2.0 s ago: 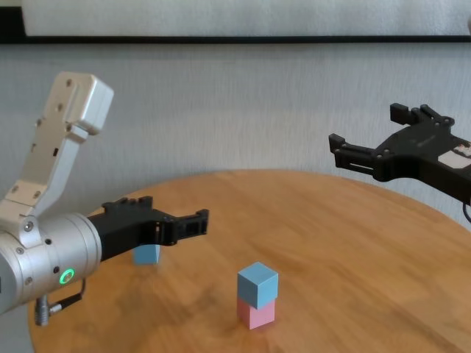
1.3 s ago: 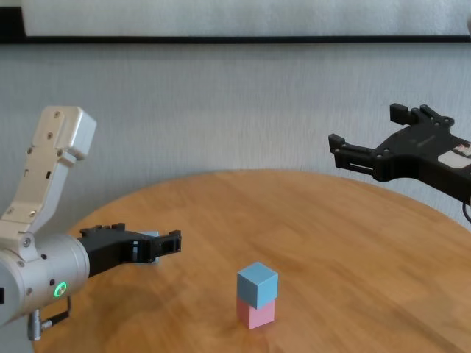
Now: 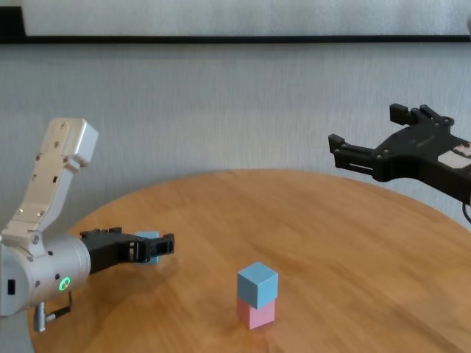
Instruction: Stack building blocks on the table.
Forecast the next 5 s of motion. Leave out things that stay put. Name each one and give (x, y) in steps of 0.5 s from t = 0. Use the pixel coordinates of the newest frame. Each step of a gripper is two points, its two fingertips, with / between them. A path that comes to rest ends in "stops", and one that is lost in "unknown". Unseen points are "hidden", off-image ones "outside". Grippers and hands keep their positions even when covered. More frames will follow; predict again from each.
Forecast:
light blue cube: (146, 248) (146, 248) (146, 248) (146, 248) (147, 248) (161, 239) (182, 223) (213, 216) (249, 232) (260, 236) (265, 241)
robot's left gripper: (117, 230)/(165, 236) (124, 230)/(171, 236) (125, 229)/(171, 235) (128, 230)/(168, 235) (135, 231)/(162, 234) (149, 222)/(173, 226) (169, 198)/(193, 206) (212, 194)/(236, 203) (246, 206)/(270, 216) (257, 211)/(281, 221) (261, 214)/(285, 225)

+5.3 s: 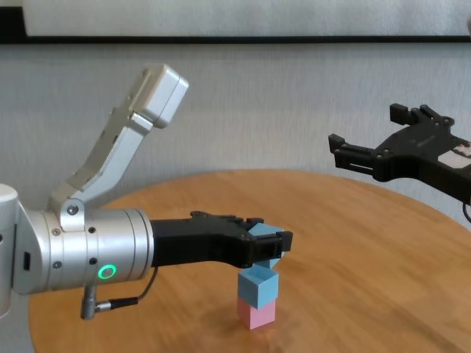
light blue cube: (266, 246) (261, 249) (259, 256) (255, 257) stops
robot's left gripper: (260, 218)/(285, 229) (257, 226)/(281, 236) (254, 231)/(278, 240) (251, 232)/(275, 241) (249, 230)/(278, 242) (242, 223)/(284, 240) (235, 194)/(284, 214) (213, 155)/(266, 172) (182, 140)/(236, 152) (167, 138)/(221, 151) (160, 142)/(214, 156)
robot's right gripper: (327, 139)/(382, 112) (327, 139)/(382, 112) (327, 139)/(382, 112) (327, 139)/(382, 112) (327, 139)/(382, 112) (327, 139)/(382, 112) (327, 138)/(382, 111) (329, 123)/(386, 96) (331, 107)/(389, 83) (327, 122)/(383, 99) (315, 141)/(371, 116)

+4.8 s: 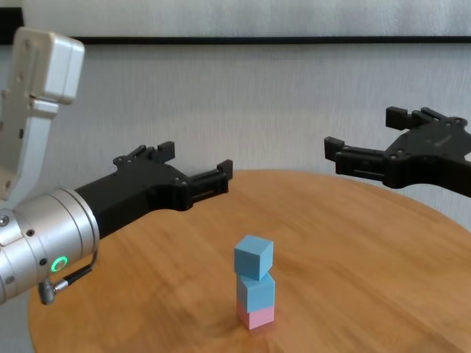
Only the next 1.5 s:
robot's left gripper: (163, 140)/(217, 154) (154, 142)/(208, 155) stops
robot's right gripper: (320, 137)/(376, 112) (307, 142)/(365, 116) stops

